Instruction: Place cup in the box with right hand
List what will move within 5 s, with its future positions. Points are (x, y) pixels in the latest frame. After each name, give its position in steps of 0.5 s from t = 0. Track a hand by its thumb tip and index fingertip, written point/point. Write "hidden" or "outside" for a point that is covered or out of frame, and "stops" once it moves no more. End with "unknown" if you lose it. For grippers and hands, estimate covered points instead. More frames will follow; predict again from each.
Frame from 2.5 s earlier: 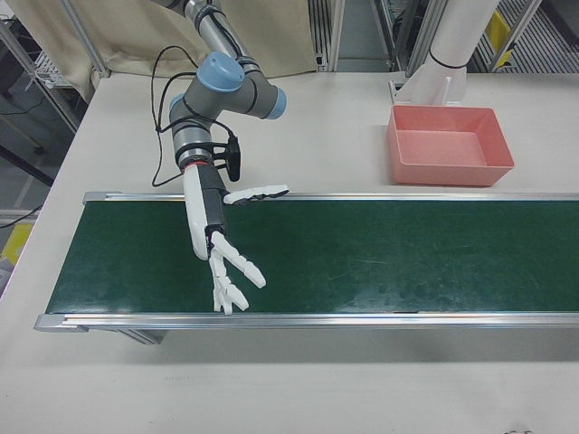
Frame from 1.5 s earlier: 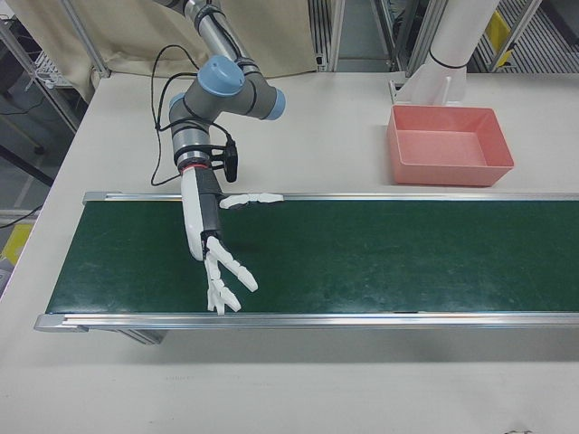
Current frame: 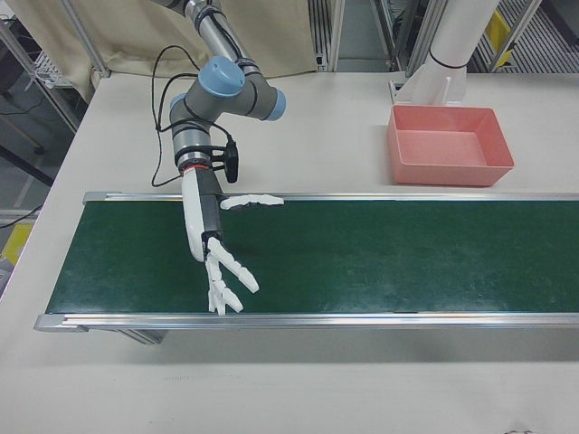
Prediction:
blue plastic cup: hidden hidden hidden hidden hidden (576, 251) (548, 249) (521, 246) (491, 245) (457, 244) (423, 244)
white five-fingered robot hand: (282, 202)/(257, 290) (284, 199)/(258, 290) (284, 200)/(259, 289) (285, 203)/(260, 290) (286, 206)/(261, 291) (287, 208)/(263, 291) (289, 212)/(266, 291) (292, 216)/(269, 291) (293, 220)/(272, 291) (294, 225)/(275, 291) (298, 225)/(279, 291)

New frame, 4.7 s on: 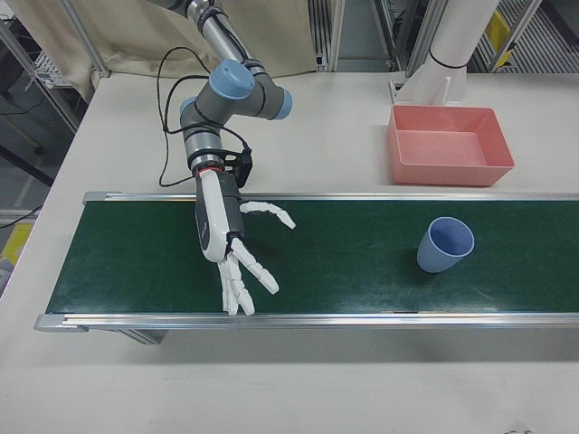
blue plastic cup: (445, 244) (411, 244) (376, 244) (335, 244) (325, 233) (340, 212) (355, 191) (418, 146) (473, 111) (469, 116) (465, 121)
white five-fingered robot hand: (294, 227)/(276, 291) (299, 224)/(281, 291) (307, 220)/(290, 290) (323, 214)/(309, 287) (334, 202)/(333, 271) (344, 184)/(360, 244) (353, 166)/(387, 217) (410, 126)/(456, 165) (463, 94)/(514, 126) (462, 99)/(511, 135) (462, 104)/(507, 143)

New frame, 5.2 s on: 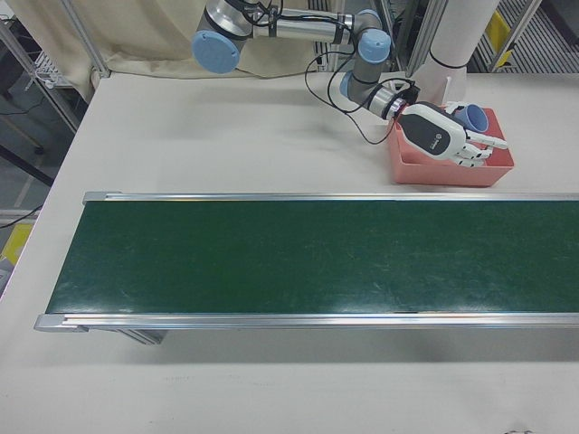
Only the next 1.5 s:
blue plastic cup: (464, 123) (452, 136) (444, 145) (444, 145)
white five-fingered robot hand: (461, 106)/(506, 146) (470, 94)/(508, 142) (485, 81)/(518, 132) (506, 70)/(541, 111)

